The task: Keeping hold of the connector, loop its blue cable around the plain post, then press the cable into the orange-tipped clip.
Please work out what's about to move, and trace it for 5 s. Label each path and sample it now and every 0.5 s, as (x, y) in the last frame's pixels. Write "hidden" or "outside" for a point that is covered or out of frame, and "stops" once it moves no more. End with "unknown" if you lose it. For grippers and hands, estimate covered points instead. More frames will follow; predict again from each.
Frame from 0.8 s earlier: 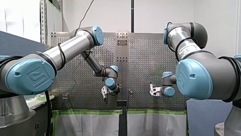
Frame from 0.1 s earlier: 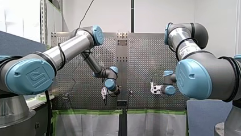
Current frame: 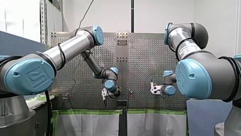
robot's left gripper: (119, 94) (121, 96) (123, 95) (126, 92) (128, 97) (130, 92) (130, 94) (129, 91) (125, 84) (119, 77) (114, 74)

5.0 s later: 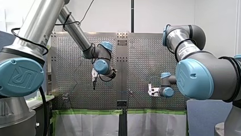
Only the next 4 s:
robot's left gripper: (114, 74) (110, 71) (108, 66) stops

